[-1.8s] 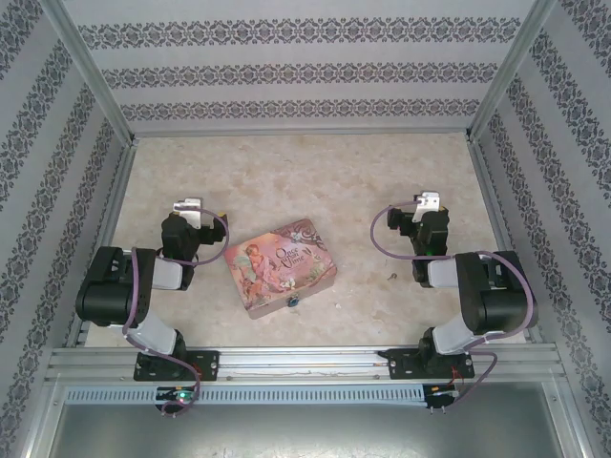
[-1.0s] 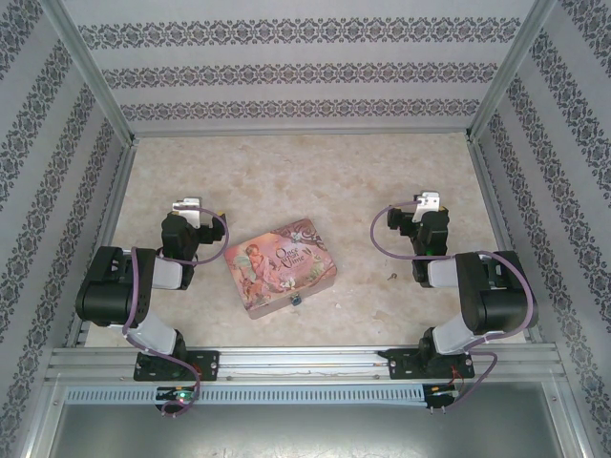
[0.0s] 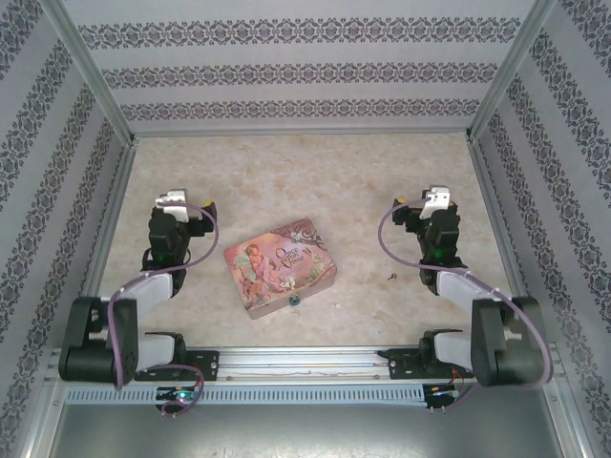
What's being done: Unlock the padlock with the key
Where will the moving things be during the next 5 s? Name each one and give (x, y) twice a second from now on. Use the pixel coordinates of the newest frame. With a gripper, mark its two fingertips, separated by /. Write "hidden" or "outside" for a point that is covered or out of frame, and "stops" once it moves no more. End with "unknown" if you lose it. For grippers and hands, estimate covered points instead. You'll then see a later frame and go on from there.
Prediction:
pink illustrated box: (281, 268) (281, 268) (281, 268) (281, 268) (283, 267) (286, 263) (293, 245) (300, 229) (306, 212) (311, 203) (313, 203)
small blue padlock: (294, 301) (295, 300) (297, 300) (294, 300) (295, 300) (296, 295) (297, 279) (299, 262) (300, 244) (302, 234) (306, 234)
robot's left gripper: (172, 203)/(206, 202) (184, 226)/(212, 215) (202, 270)/(224, 251) (233, 287)/(254, 268) (239, 286)/(260, 267) (241, 279)/(262, 260) (248, 253)/(271, 236) (261, 221)/(284, 207) (270, 199)/(293, 188) (272, 195)/(295, 184) (249, 185)/(271, 171)
robot's right gripper: (403, 198)/(438, 200) (376, 201)/(404, 203) (334, 230)/(356, 237) (315, 244)/(337, 252) (311, 248)/(334, 255) (309, 248)/(330, 255) (314, 240)/(336, 248) (322, 225)/(344, 235) (325, 212)/(347, 223) (327, 207)/(350, 219) (350, 196)/(375, 209)

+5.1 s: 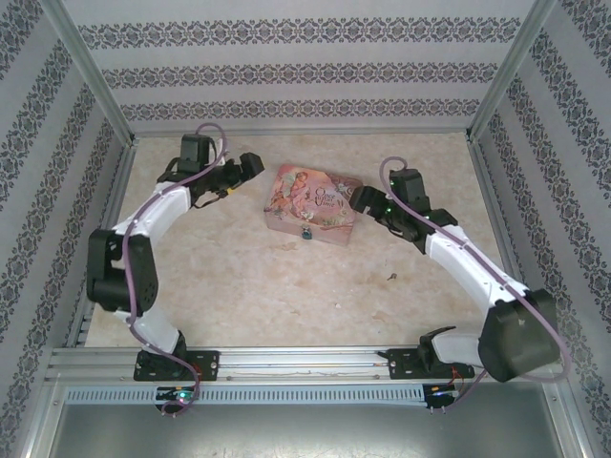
small metal key: (392, 277) (392, 277) (392, 277) (392, 277) (392, 277) (391, 272) (369, 235) (356, 218) (346, 220) (336, 222) (330, 223)
robot's left gripper: (242, 182)/(263, 169) (227, 208)/(250, 197) (227, 249)/(247, 234) (227, 245)/(247, 233) (227, 243)/(246, 231) (227, 242)/(246, 230) (232, 228)/(248, 216) (268, 209)/(281, 204) (302, 203)/(315, 203) (323, 208)/(334, 211) (326, 214)/(332, 216)
robot's right gripper: (356, 198)/(382, 211) (380, 226)/(402, 236) (387, 263)/(398, 267) (389, 272)/(398, 274) (392, 276)/(397, 277) (395, 271)/(395, 271) (374, 236)/(374, 236) (357, 216)/(357, 216) (340, 220)/(340, 220) (334, 222)/(334, 222) (330, 225)/(330, 225)

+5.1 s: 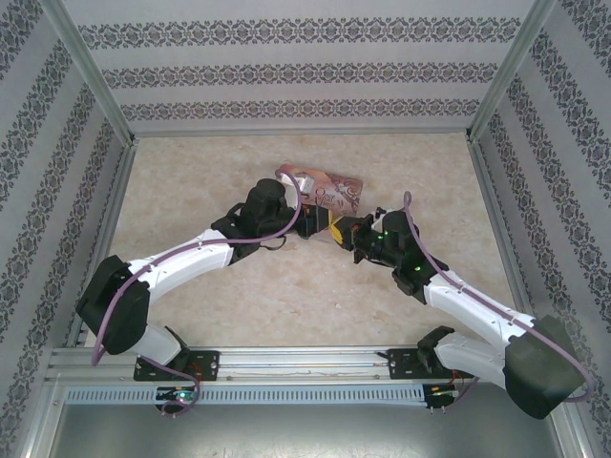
small metal key: (329, 223) (327, 220) (305, 207) (306, 215) (308, 224) (309, 229) (309, 229) (313, 228) (325, 227) (331, 219) (329, 214)
robot's left gripper: (326, 214)/(331, 215) (327, 213)/(327, 213) (302, 205)/(302, 205) (302, 210)/(302, 210) (308, 223)/(308, 223) (309, 224)/(309, 224) (309, 224)/(309, 224) (300, 218)/(304, 219) (255, 214)/(278, 219) (244, 234)/(271, 233) (268, 235)/(289, 237)
robot's right gripper: (330, 225)/(330, 225) (330, 222)/(330, 226) (358, 195)/(361, 206) (342, 212)/(346, 215) (316, 232)/(319, 230) (310, 234)/(312, 233) (309, 235)/(309, 235) (312, 234)/(312, 234) (328, 232)/(328, 232) (334, 222)/(334, 222) (330, 215)/(330, 215)

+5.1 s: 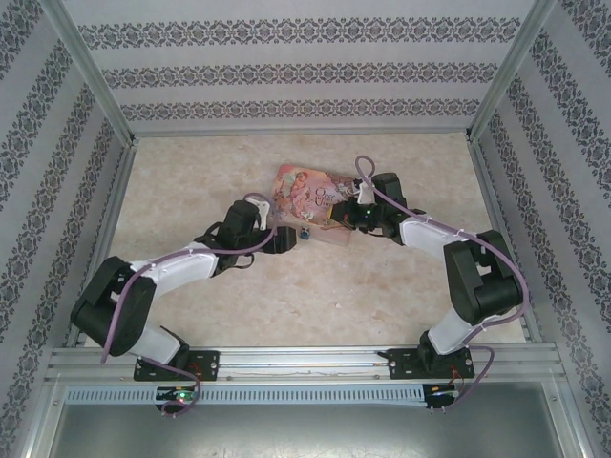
small metal key: (328, 213) (328, 214) (326, 215) (322, 216) (321, 217) (321, 217) (321, 217) (321, 217) (324, 217) (333, 230) (335, 241)
robot's left gripper: (274, 234)/(294, 236) (286, 238)/(305, 241) (289, 236)/(307, 239) (290, 238)/(306, 241) (293, 235)/(308, 238) (296, 233)/(310, 236) (299, 235)/(309, 237) (301, 236)/(308, 237) (302, 235)/(307, 236) (307, 236)/(312, 236) (311, 235)/(315, 234)
robot's right gripper: (329, 215)/(329, 215) (329, 216)/(329, 216) (327, 217)/(327, 217) (322, 219)/(322, 219) (322, 220)/(322, 220) (322, 221)/(322, 221) (322, 221)/(322, 221) (323, 221)/(323, 221) (327, 222)/(327, 222) (336, 229)/(336, 229) (335, 263)/(335, 263)

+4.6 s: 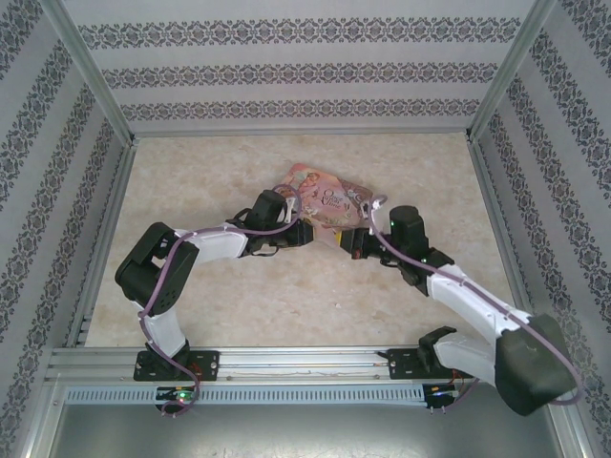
pink illustrated box: (323, 205) (325, 204) (327, 203) (330, 203) (330, 203) (330, 203) (330, 202) (327, 200) (321, 196) (315, 193) (313, 193)
small blue padlock: (308, 233) (312, 233) (316, 233) (318, 233) (319, 233) (319, 232) (319, 231) (318, 228) (315, 224) stops
small metal key: (335, 233) (336, 243) (336, 254) (329, 244) (326, 239) (325, 238) (324, 236) (322, 233) (318, 228) (315, 223) (313, 224)
robot's left gripper: (308, 236)/(313, 236) (311, 236)/(315, 235) (313, 236)/(317, 234) (315, 235)/(320, 233) (315, 235)/(319, 233) (315, 235)/(320, 233) (316, 235)/(320, 233) (314, 231)/(318, 228) (311, 227)/(315, 224) stops
robot's right gripper: (337, 236)/(337, 236) (336, 265)/(336, 265) (333, 261)/(333, 261) (324, 248)/(324, 248) (323, 242)/(323, 242) (325, 241)/(325, 241) (325, 239)/(325, 239) (322, 234)/(322, 234) (317, 229)/(317, 229) (312, 223)/(312, 223) (311, 224)/(311, 224)

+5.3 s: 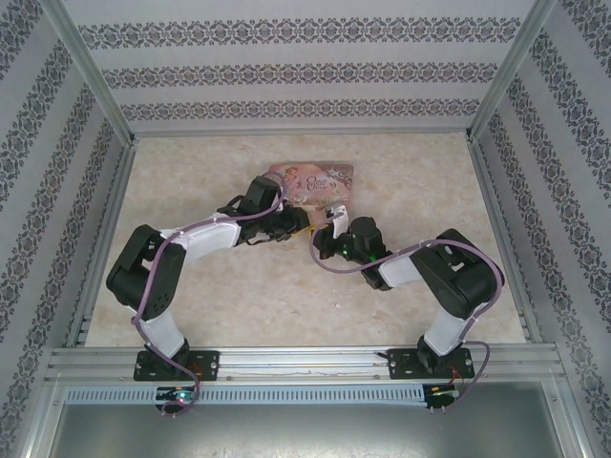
robot's left gripper: (305, 229)/(310, 225) (305, 242)/(313, 236) (286, 243)/(297, 235) (263, 236)/(275, 228) (265, 236)/(273, 227) (271, 242)/(278, 233) (285, 234)/(290, 226) (289, 236)/(293, 227) (295, 230)/(297, 223) stops

